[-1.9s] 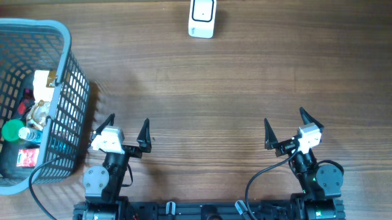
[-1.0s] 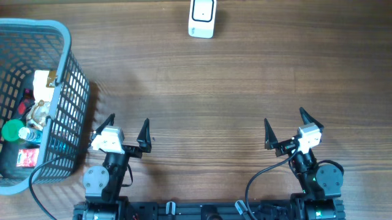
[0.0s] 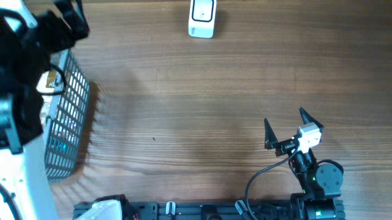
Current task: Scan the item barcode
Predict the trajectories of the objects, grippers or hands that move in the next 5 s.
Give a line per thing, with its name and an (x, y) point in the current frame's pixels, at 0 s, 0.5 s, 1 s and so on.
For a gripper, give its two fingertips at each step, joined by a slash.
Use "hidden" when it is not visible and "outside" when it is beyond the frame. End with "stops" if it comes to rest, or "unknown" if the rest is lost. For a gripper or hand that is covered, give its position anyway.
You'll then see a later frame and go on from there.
blue mouthwash bottle: hidden (36, 136) (36, 136) (36, 136) (36, 136) (18, 101) (58, 89) (114, 86) (170, 82) stops
robot's left gripper: (34, 15)/outside outside (7, 139)/(21, 104) (26, 155)/(41, 124) (34, 143)/(39, 133) (3, 113)/(6, 104) (70, 41)/(77, 31) (154, 48)/(160, 39) (163, 80)/(166, 71) (170, 85)/(171, 72) (166, 90)/(166, 61)

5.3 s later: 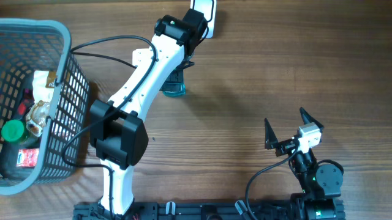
robot's left gripper: (163, 88)/(164, 58) (114, 74)/(116, 34) outside outside outside/(2, 79) (3, 142)/(24, 114) (4, 142)/(24, 115) (9, 143)/(26, 116) (12, 144)/(26, 118) (17, 142)/(27, 125) (11, 137)/(19, 118)

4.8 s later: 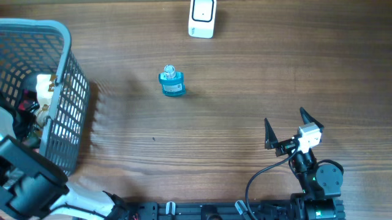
jar with green lid: (21, 133) (17, 117) (28, 90) (137, 75) (209, 91) hidden hidden hidden hidden (211, 100) (211, 100)
robot's left gripper: (18, 143)/(27, 126) (5, 127)/(13, 107) (14, 100)/(20, 80) (116, 73)/(129, 63) (208, 90)/(225, 82) (202, 107)/(211, 92) (206, 122)/(212, 95) (212, 110)/(229, 87) (203, 105)/(232, 108) (149, 53)/(192, 59) outside/(15, 60)

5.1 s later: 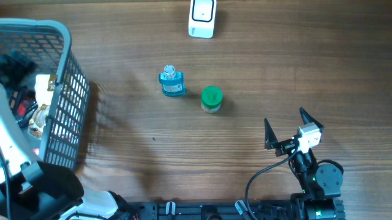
white and brown snack pouch: (45, 105) (45, 105) (46, 104) (47, 100) (47, 93) (47, 93) (48, 107) (48, 107) (48, 107) (48, 106) (49, 101)
small pink tissue pack: (28, 158) hidden hidden (29, 154) (31, 149) (33, 146) (34, 147) hidden hidden hidden hidden
red and black packet: (24, 109) (24, 109) (24, 109) (25, 108) (27, 105) hidden (29, 102) (29, 102) (29, 102) (28, 105) (29, 107)
robot's left gripper: (2, 96)/(26, 67) (32, 146)/(46, 118) (43, 134)/(53, 107) (48, 124)/(56, 99) (58, 115)/(61, 104) (28, 96)/(33, 85) (40, 133)/(47, 104) (47, 149)/(53, 118) (50, 150)/(54, 121) (49, 140)/(51, 112) (61, 126)/(61, 119)

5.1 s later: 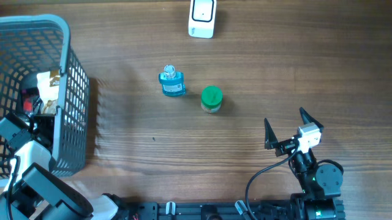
grey plastic basket: (39, 101) (42, 108) (45, 113) stops
white and brown snack pouch: (49, 99) (51, 97) (37, 80) (21, 57) (59, 51) (99, 66) (142, 125) stops
red and black packet: (29, 108) hidden hidden (40, 117) (40, 117) (40, 117) hidden (40, 117) stops
robot's left gripper: (61, 121)/(61, 120) (49, 109)/(49, 108) (36, 103)/(36, 102) outside outside (72, 29)/(72, 29) (104, 54)/(104, 54) (62, 69)/(87, 46) (16, 158)/(19, 119) (39, 178)/(38, 146) (43, 171)/(43, 157)

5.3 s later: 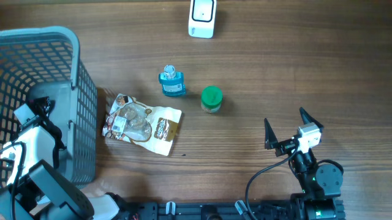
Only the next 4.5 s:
robot's left gripper: (43, 166)/(43, 163) (33, 155)/(33, 154) outside (135, 55)/(135, 55) (185, 104)/(186, 104) (159, 94)/(184, 89) outside (18, 112)/(53, 98) (8, 114)/(46, 108) (24, 116)/(57, 112)

